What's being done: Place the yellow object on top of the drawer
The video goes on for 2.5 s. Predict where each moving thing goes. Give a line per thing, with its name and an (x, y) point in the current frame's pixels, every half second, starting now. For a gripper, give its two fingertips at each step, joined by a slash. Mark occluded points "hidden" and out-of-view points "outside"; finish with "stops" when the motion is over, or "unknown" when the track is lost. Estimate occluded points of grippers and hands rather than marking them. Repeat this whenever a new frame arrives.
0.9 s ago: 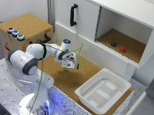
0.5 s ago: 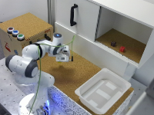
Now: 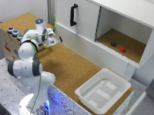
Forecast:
yellow block: (46, 46) (36, 38) (34, 33) hidden hidden hidden
gripper: (48, 43)/(45, 44) (37, 35)/(35, 37) (35, 30)/(33, 33) (31, 27)/(30, 30) (32, 26)/(30, 28) (33, 25)/(30, 28)

